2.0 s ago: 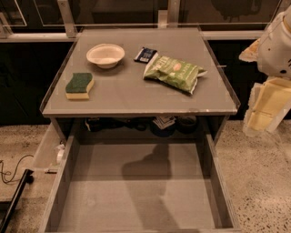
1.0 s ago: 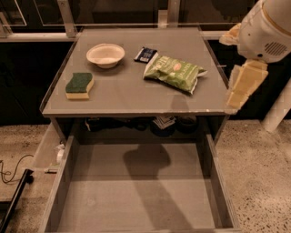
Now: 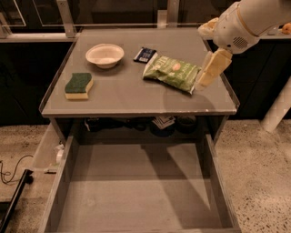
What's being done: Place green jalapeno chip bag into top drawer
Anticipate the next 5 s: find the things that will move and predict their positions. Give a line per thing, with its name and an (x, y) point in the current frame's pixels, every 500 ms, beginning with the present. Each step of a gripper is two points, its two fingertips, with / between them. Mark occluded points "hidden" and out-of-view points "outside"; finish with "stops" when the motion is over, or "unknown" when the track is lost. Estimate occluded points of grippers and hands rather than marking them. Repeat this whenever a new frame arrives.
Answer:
robot gripper: (199, 88)/(199, 30) (196, 88)/(198, 31) (193, 87)/(200, 35) (188, 87)/(199, 40) (185, 87)/(196, 44) (180, 90)/(191, 50) (175, 92)/(185, 56) (174, 89)/(181, 61) (174, 85)/(178, 66) (174, 81)/(178, 68) (174, 79)/(178, 67)

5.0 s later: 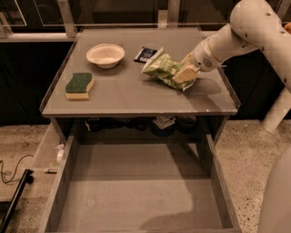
green jalapeno chip bag: (169, 70) (169, 71) (170, 74) (174, 77) (180, 78) (192, 96) (196, 125) (188, 148) (179, 152) (164, 160) (154, 164)
robot gripper: (174, 79)/(178, 67) (174, 81)/(178, 69) (176, 83)/(180, 71) (181, 86)/(184, 74) (189, 90)/(193, 75) (203, 109)/(207, 91) (209, 139)/(211, 120) (199, 160)/(201, 141) (191, 165)/(192, 147) (174, 172)/(176, 155) (165, 176)/(165, 159)

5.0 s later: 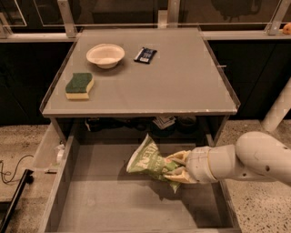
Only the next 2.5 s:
green jalapeno chip bag: (154, 164) (148, 167) (146, 168) (145, 168) (145, 170) (145, 172)
robot gripper: (165, 176)/(165, 159) (158, 178)/(159, 163) (155, 180)/(156, 164) (155, 180)/(156, 165) (154, 185)/(155, 164) (154, 190)/(155, 162)

